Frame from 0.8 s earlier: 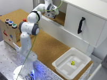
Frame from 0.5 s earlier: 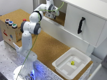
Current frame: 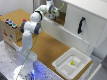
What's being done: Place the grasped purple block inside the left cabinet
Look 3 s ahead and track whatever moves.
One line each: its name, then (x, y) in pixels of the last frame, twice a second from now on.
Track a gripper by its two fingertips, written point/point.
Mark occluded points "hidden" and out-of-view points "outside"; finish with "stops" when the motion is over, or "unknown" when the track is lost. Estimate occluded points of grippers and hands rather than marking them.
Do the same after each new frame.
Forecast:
gripper: (55, 17)/(53, 16) (56, 16)/(51, 15) (53, 18)/(48, 16) (52, 20)/(47, 18) (52, 20)/(47, 18) (53, 21)/(48, 19) (55, 25)/(50, 23)

